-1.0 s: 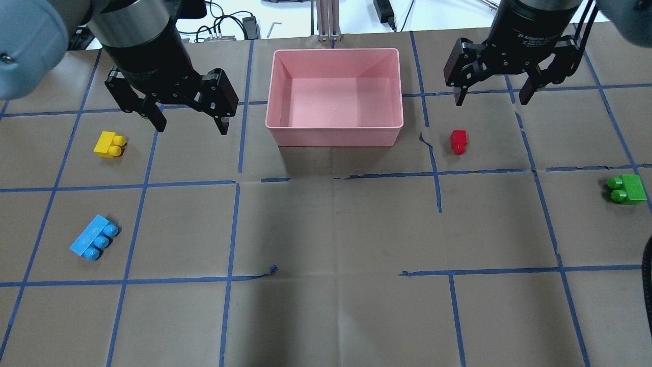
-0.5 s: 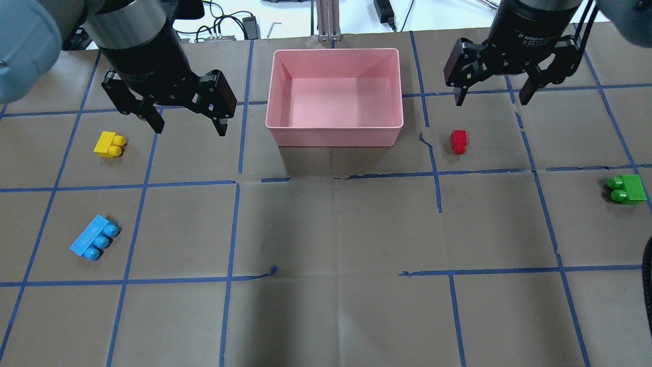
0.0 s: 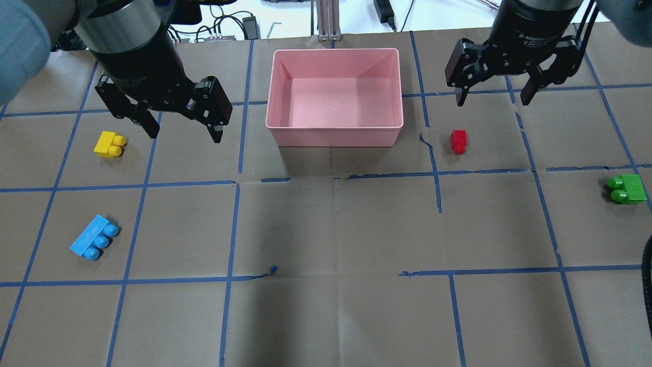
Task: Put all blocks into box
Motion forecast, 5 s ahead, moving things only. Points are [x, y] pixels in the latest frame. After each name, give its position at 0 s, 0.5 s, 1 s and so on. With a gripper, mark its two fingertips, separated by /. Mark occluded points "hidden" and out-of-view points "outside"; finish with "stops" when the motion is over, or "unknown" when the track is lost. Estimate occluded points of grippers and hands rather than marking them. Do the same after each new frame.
robot's left gripper: [159, 134]/[215, 138] [109, 129]/[160, 139] [55, 152]/[95, 165] [47, 196]/[83, 209] [67, 215]/[101, 228] [78, 214]/[106, 230] [81, 215]/[104, 232] [89, 224]/[111, 241] [94, 231]/[114, 247] [96, 234]/[113, 247] [94, 230]/[109, 242]
robot's right gripper: [460, 103]/[519, 103] [461, 103]/[520, 103] [462, 103]/[521, 103] [499, 96]/[557, 93] [611, 96]/outside outside outside [625, 171]/outside [614, 183]/[651, 183] [608, 191]/[645, 193] [608, 191]/[644, 194]

